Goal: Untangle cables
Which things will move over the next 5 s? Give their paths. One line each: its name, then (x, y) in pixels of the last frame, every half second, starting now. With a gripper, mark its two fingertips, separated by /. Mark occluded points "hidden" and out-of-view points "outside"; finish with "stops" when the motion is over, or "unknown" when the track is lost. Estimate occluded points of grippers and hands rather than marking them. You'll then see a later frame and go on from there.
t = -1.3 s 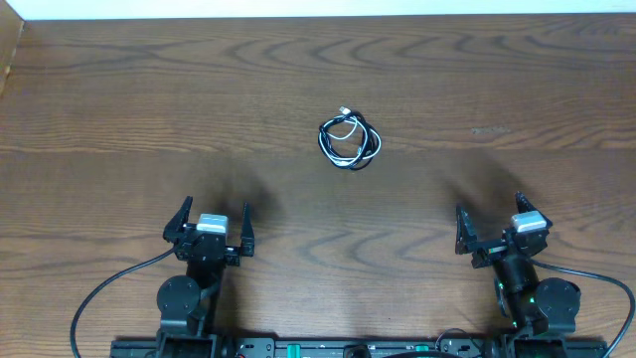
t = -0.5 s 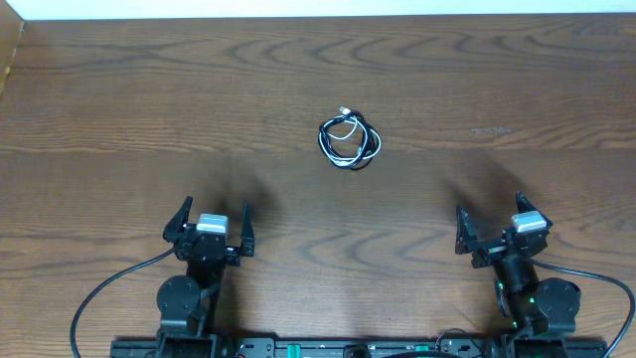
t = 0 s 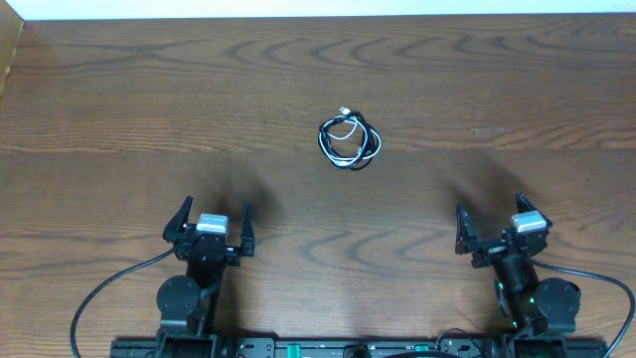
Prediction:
black cable: (349, 141) (349, 141) (349, 141) (349, 141) (349, 141) (349, 141) (349, 142) (353, 150) (361, 159) (366, 169) (367, 171)
white cable: (350, 139) (350, 139) (350, 139) (350, 139) (350, 139) (350, 139) (351, 141) (351, 150) (357, 160) (361, 168) (362, 169)
robot's left gripper: (193, 199)/(246, 207) (193, 199)/(246, 207) (198, 197)/(250, 205) (229, 142)/(278, 159) (264, 119)/(308, 127) (305, 130)/(331, 128) (314, 131)/(330, 131) (320, 137)/(328, 137) (333, 144)/(335, 144) (356, 133)/(357, 133) (369, 172)/(384, 178)
robot's right gripper: (459, 206)/(512, 195) (459, 206)/(512, 195) (452, 209)/(502, 196) (454, 198)/(502, 187) (457, 143)/(506, 144) (451, 142)/(480, 144) (450, 145)/(478, 147) (452, 147)/(481, 149) (452, 148)/(481, 150) (452, 142)/(476, 145) (456, 144)/(487, 155)

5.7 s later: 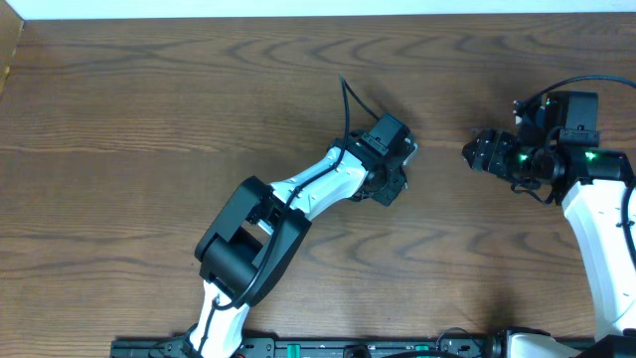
black cable: (371, 174) (396, 183) (388, 192) (359, 200) (348, 204) (356, 194) (370, 150) (372, 123) (376, 131) (403, 168) (418, 185)
white cable: hidden (403, 195) (389, 199) (364, 206) (354, 209) (357, 199) (372, 154) (372, 124) (376, 125) (400, 165) (416, 190)
robot's left gripper: (389, 188)/(390, 189) (395, 158)/(396, 159) (382, 179)/(383, 180) (344, 175)/(368, 181) (352, 202)/(374, 201) (371, 199)/(373, 199) (383, 141)/(384, 141) (375, 113)/(376, 113) (372, 111)/(373, 110) (330, 111)/(331, 110) (300, 117)/(301, 116)
robot's right gripper: (465, 150)/(496, 162) (465, 150)/(496, 162) (465, 157)/(495, 169) (463, 158)/(496, 171) (463, 158)/(496, 171) (463, 157)/(496, 170) (440, 128)/(461, 133) (385, 118)/(397, 120) (389, 126)/(389, 126) (444, 175)/(444, 175) (444, 169)/(449, 171)

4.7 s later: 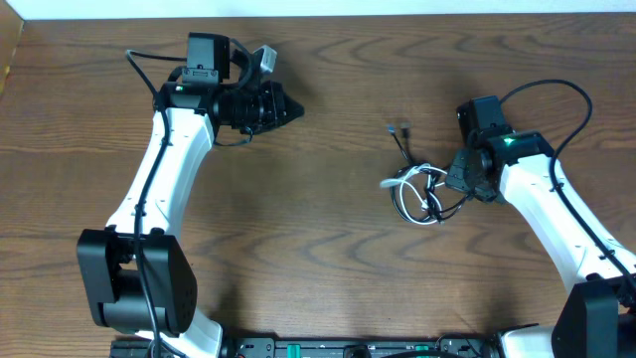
black cable: (419, 186) (417, 185) (415, 184) (410, 180) (364, 136) (360, 144) (364, 144) (368, 139) (329, 114) (341, 126) (353, 138)
white cable: (415, 190) (417, 190) (418, 189) (416, 186) (367, 144) (359, 148) (360, 148) (363, 146) (351, 146) (362, 148) (373, 150)
robot's left gripper: (301, 110)/(302, 110) (314, 124)/(315, 124) (369, 140)/(386, 144) (421, 178)/(429, 181) (385, 119)/(386, 119) (380, 123)/(380, 122) (380, 123)/(380, 123) (375, 119)/(375, 119) (313, 90)/(313, 89) (323, 94)/(323, 93) (361, 112)/(362, 112)
robot's right gripper: (471, 184)/(471, 184) (398, 149)/(429, 158) (470, 122)/(505, 147) (480, 135)/(517, 159) (431, 130)/(460, 138) (394, 130)/(410, 129) (403, 123)/(407, 124) (407, 134)/(409, 135) (472, 157)/(472, 157) (431, 126)/(449, 132) (374, 125)/(387, 131)

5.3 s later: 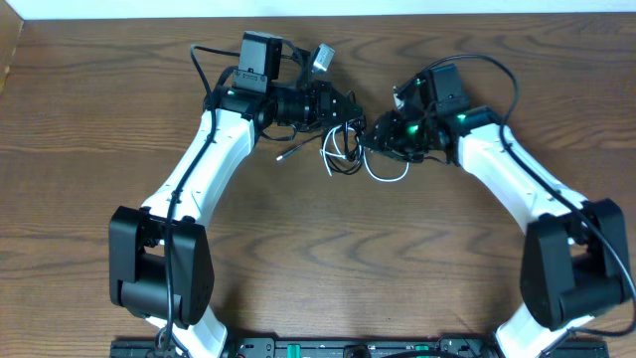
black cable: (341, 140) (356, 143) (356, 150) (341, 159) (326, 167) (330, 168) (331, 168) (333, 171) (335, 169) (343, 171) (350, 173)
white cable: (359, 156) (374, 150) (374, 154) (360, 165) (346, 176) (346, 179) (347, 175) (350, 179) (351, 178) (357, 176) (365, 172)
robot's left gripper: (360, 111)/(361, 111) (358, 114)/(359, 113) (296, 147)/(297, 146) (300, 145)/(302, 145) (322, 149)/(324, 148) (315, 160)/(316, 159) (309, 176)/(310, 176) (309, 180)/(311, 180) (310, 178)/(311, 178) (324, 188)/(325, 187) (324, 187)/(326, 187)
robot's right gripper: (361, 141)/(371, 146) (363, 148)/(363, 148) (405, 136)/(405, 136) (397, 128)/(406, 131) (343, 133)/(351, 137) (323, 154)/(332, 158) (336, 135)/(347, 141) (333, 141)/(344, 147) (332, 149)/(346, 155) (329, 154)/(338, 156) (377, 120)/(377, 120)

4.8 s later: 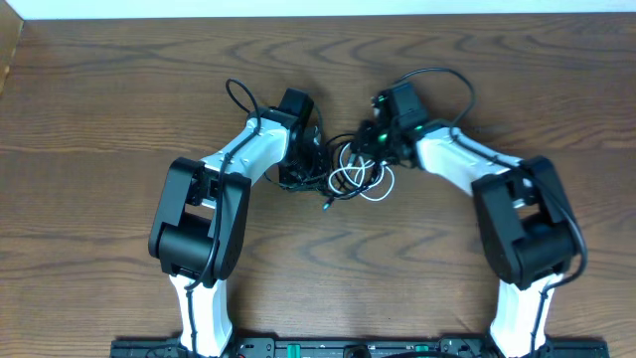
black cable: (348, 172) (354, 175) (354, 175) (354, 175) (358, 163) (372, 165) (359, 166) (354, 167) (356, 169) (352, 167) (357, 162)
white cable: (362, 175) (371, 167) (371, 167) (369, 170) (376, 158) (371, 162) (359, 166) (356, 169) (361, 171) (360, 169) (362, 165)
robot's left gripper: (324, 187)/(325, 187) (325, 188)/(326, 187) (325, 187)/(326, 187) (325, 187)/(326, 187) (325, 186)/(326, 185) (323, 180)/(324, 180) (332, 162)/(334, 162) (324, 184)/(325, 184) stops
robot's right gripper: (353, 146)/(353, 146) (440, 115)/(440, 115) (391, 122)/(407, 127) (356, 148)/(358, 148) (446, 90)/(446, 90) (431, 105)/(439, 114) (377, 114)/(389, 120) (355, 126)/(366, 132) (339, 133)/(348, 139) (336, 136)/(339, 138) (355, 115)/(355, 115)

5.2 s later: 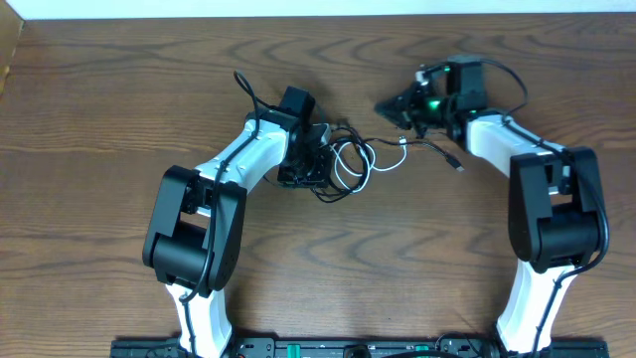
black cable: (361, 160) (357, 155) (353, 150) (349, 149) (345, 149) (342, 145) (339, 136) (335, 127) (348, 131) (381, 144) (390, 144)
white cable: (364, 163) (351, 165) (338, 168) (336, 172) (335, 176) (334, 174) (332, 161) (344, 149) (393, 148) (404, 155) (404, 155)
robot's left gripper: (325, 185)/(327, 185) (337, 166)/(339, 166) (343, 125)/(345, 126) (352, 85)/(354, 85) (352, 85)/(354, 84) (325, 65)/(327, 65) (326, 66)/(328, 66) (281, 69)/(282, 69) (258, 106)/(272, 104) (317, 127)/(340, 130) (373, 146)/(390, 143)
robot's right gripper: (377, 107)/(377, 107) (380, 118)/(380, 118) (394, 102)/(407, 107) (374, 119)/(393, 122) (342, 142)/(361, 144) (347, 138)/(365, 140) (337, 146)/(350, 143) (390, 149)/(390, 149) (422, 140)/(422, 140) stops

